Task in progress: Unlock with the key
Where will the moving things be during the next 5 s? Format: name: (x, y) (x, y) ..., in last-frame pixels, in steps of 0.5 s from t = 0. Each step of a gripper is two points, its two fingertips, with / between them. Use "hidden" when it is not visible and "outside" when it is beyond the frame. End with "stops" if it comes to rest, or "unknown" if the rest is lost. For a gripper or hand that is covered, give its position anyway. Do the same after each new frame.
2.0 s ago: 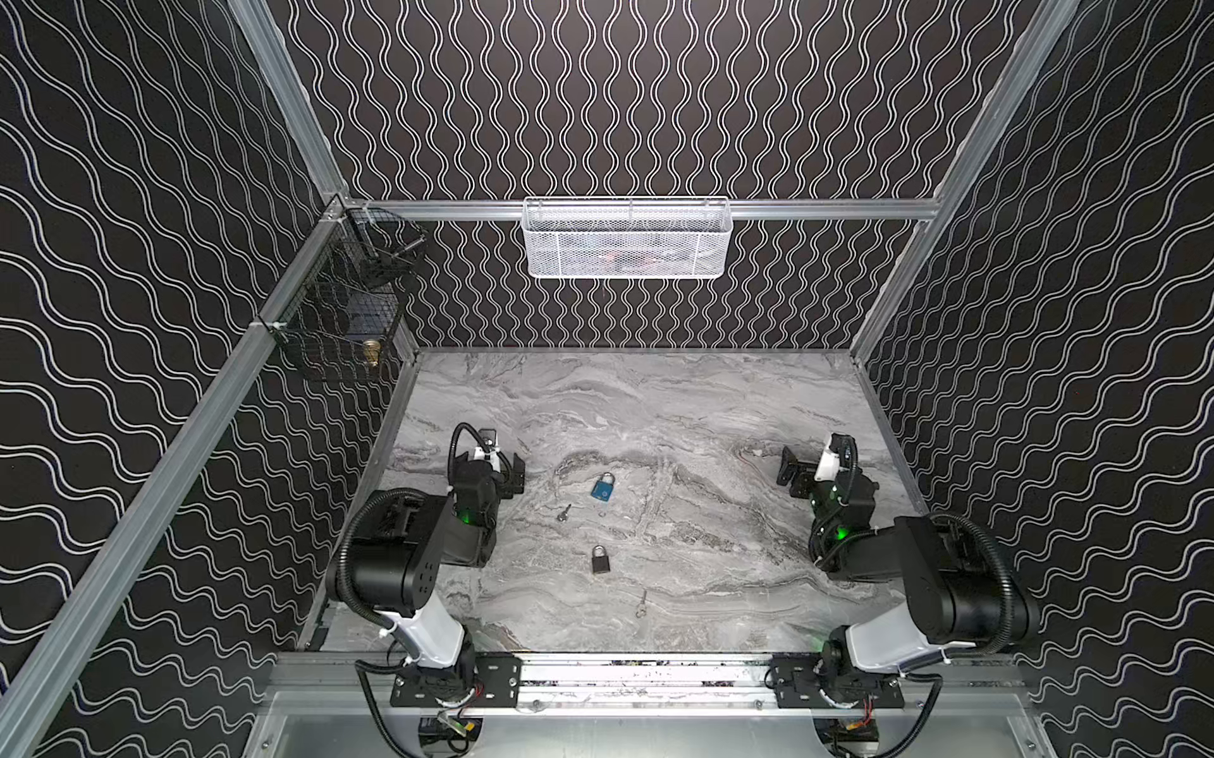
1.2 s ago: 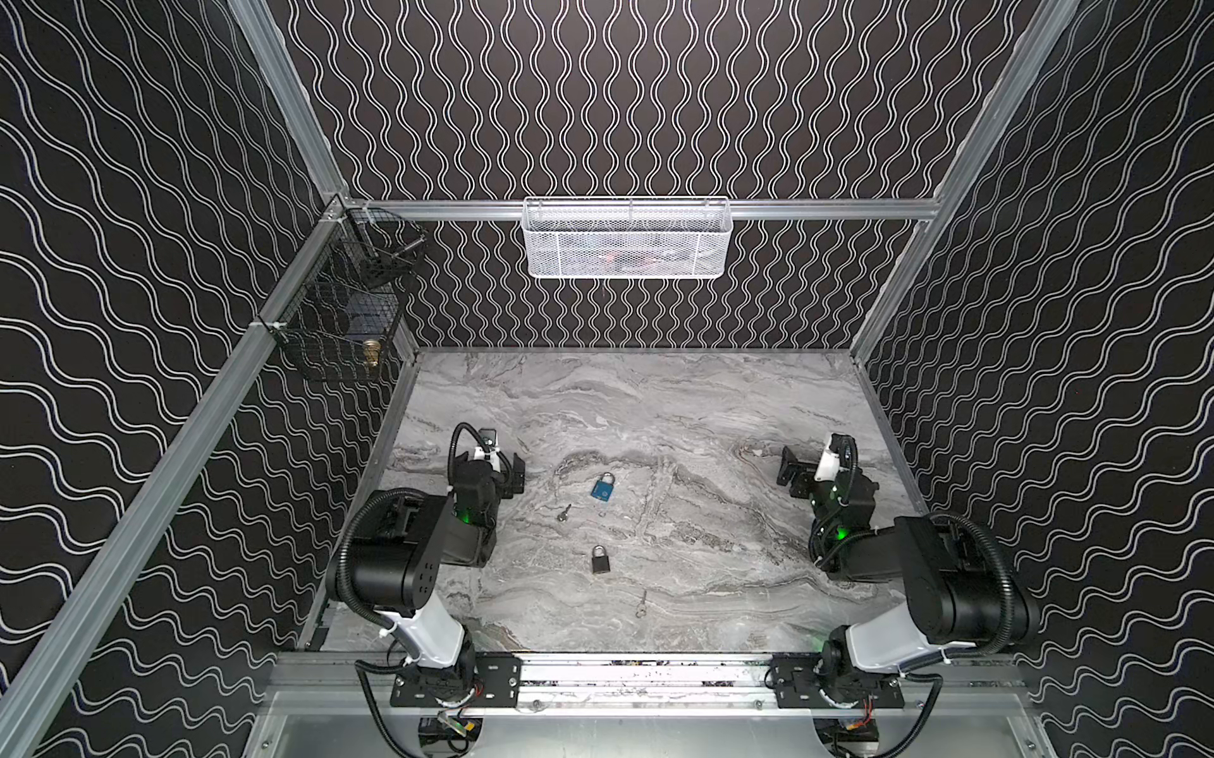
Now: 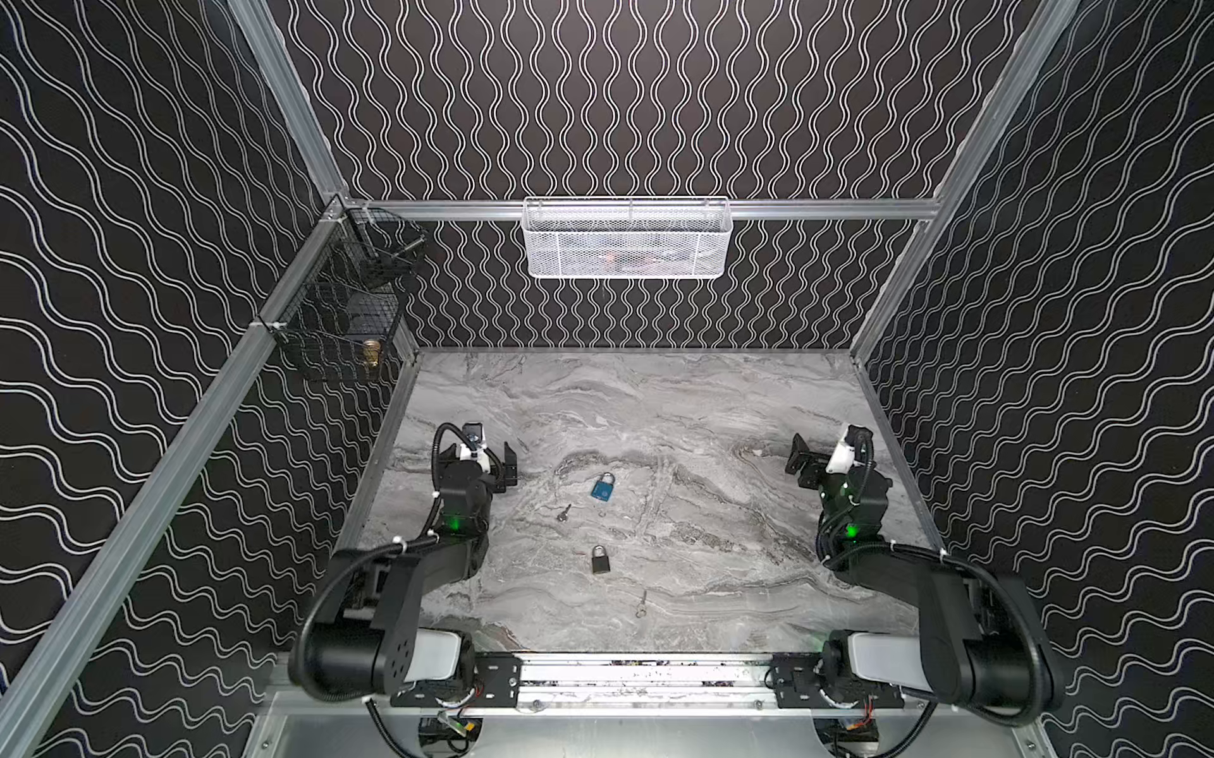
robot's left gripper: (457, 446)/(504, 444) (444, 442)/(492, 428) (470, 460)/(510, 440) (511, 476)/(547, 463) (554, 512)/(591, 508) (573, 533)/(612, 533) (560, 540)/(602, 538) (549, 543)/(593, 540) stops
robot's right gripper: (797, 436)/(844, 444) (802, 414)/(841, 432) (780, 438)/(813, 459) (718, 467)/(757, 476) (684, 535)/(726, 532) (652, 594)/(692, 581) (637, 610)/(671, 601) (634, 606)/(669, 597) (635, 609)/(669, 600) (642, 610)/(677, 601) (652, 613)/(681, 604)

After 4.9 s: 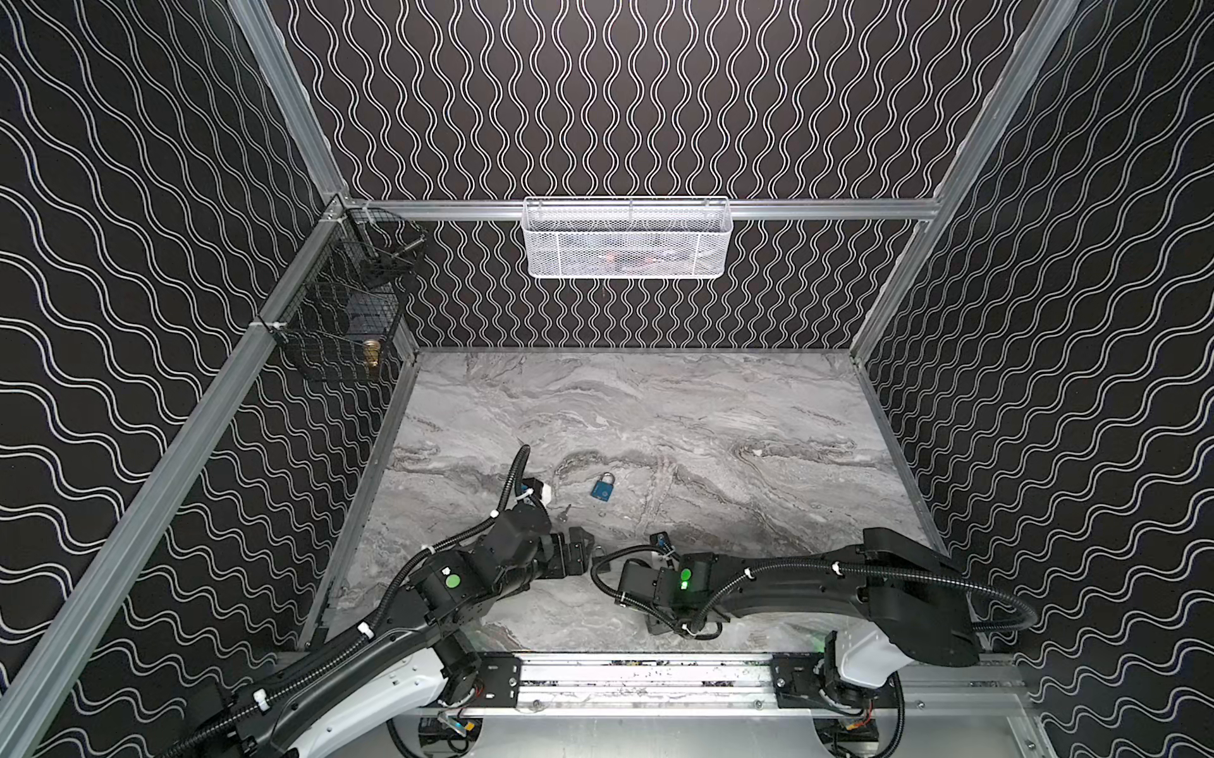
robot's left gripper: (548, 543)/(593, 540) (549, 543)/(594, 538) (550, 542)/(595, 538) (550, 542)/(595, 538) (551, 543)/(595, 538) (565, 540)/(605, 530) (581, 536)/(613, 519) (604, 531)/(624, 517) (610, 527)/(624, 518) stops
robot's right gripper: (655, 612)/(687, 602) (655, 616)/(677, 610) (659, 615)/(671, 612) (660, 610)/(663, 610) (661, 607)/(661, 607) (655, 596)/(655, 596) (647, 574)/(648, 574) (633, 546)/(634, 546) (623, 544)/(623, 544) stops

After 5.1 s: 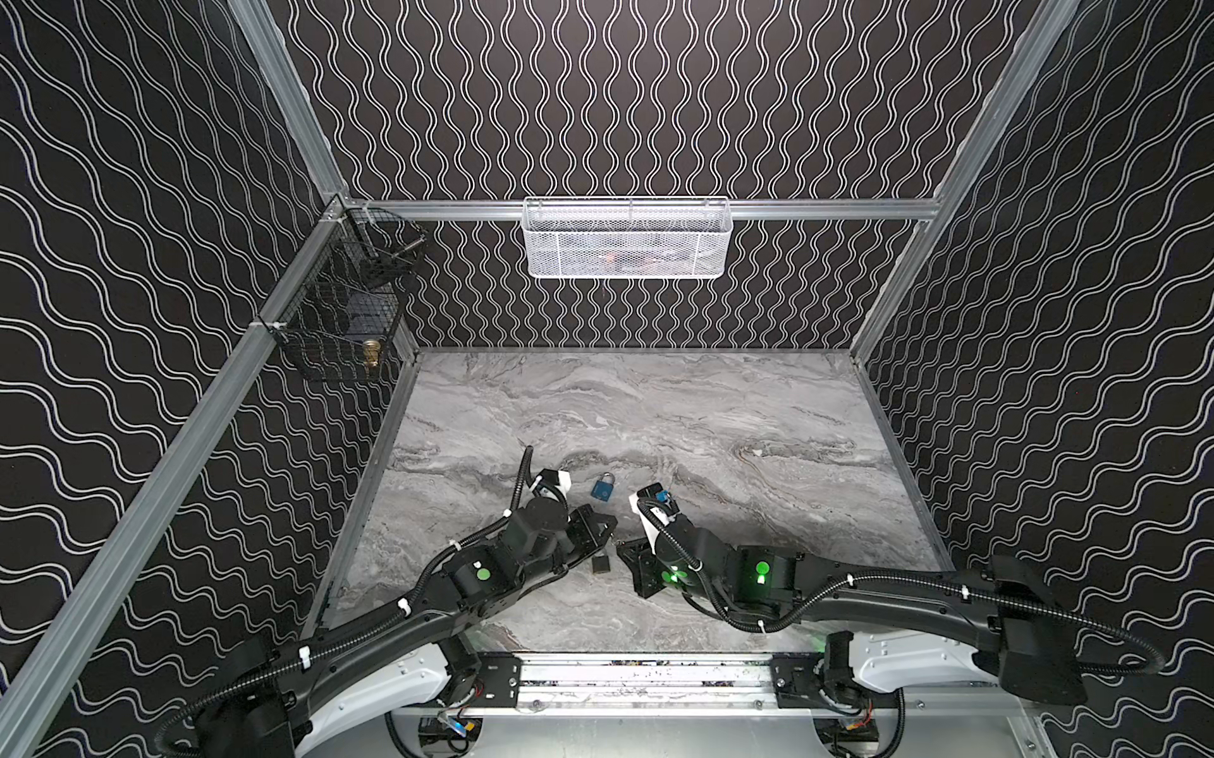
small silver key: (615, 538) (618, 514) (628, 508) (634, 504) (634, 504) (634, 502) (639, 502) (647, 502) (653, 540) (657, 552) (660, 555)
robot's left gripper: (615, 520)/(616, 520) (619, 493)/(619, 493) (632, 482)/(632, 482) (640, 480)/(641, 480) (642, 480)/(642, 480) (642, 480)/(642, 480) (638, 475)/(643, 478) (611, 468)/(637, 475) (585, 529)/(621, 529) (581, 559)/(617, 560) (585, 564)/(617, 564)
robot's right gripper: (618, 550)/(622, 548) (632, 526)/(654, 517) (640, 512)/(648, 503) (631, 513)/(637, 505) (628, 512)/(631, 507) (632, 510)/(632, 509) (633, 507)/(633, 507) (645, 513)/(645, 513) (654, 548)/(654, 548) (659, 566)/(659, 566) (660, 565)/(660, 565)

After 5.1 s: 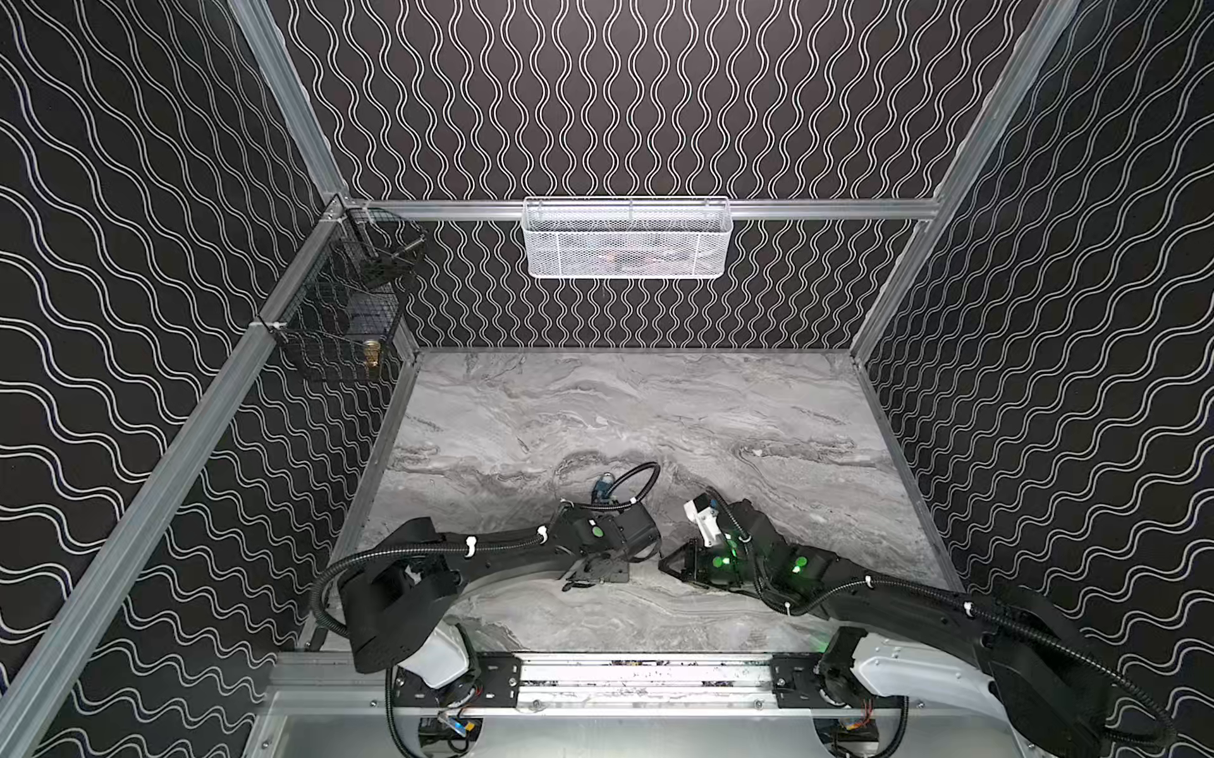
small silver key: (660, 555) (662, 555) (660, 555) (660, 555) (658, 555) (658, 555) (656, 556) (642, 559) (630, 551) hidden hidden
robot's left gripper: (586, 564)/(617, 564) (585, 566)/(615, 567) (581, 570)/(609, 571) (589, 569)/(617, 571) (589, 569)/(612, 569) (594, 567)/(612, 567) (593, 560)/(609, 560) (603, 528)/(619, 525) (605, 518)/(621, 514) stops
robot's right gripper: (660, 565)/(660, 565) (662, 567)/(662, 567) (661, 567)/(661, 567) (660, 567)/(661, 567) (660, 568)/(660, 568) (659, 568)/(659, 568) (659, 567)/(659, 567) (645, 575)/(645, 575) (624, 553)/(625, 553) (616, 544)/(616, 544) (617, 541)/(617, 541)

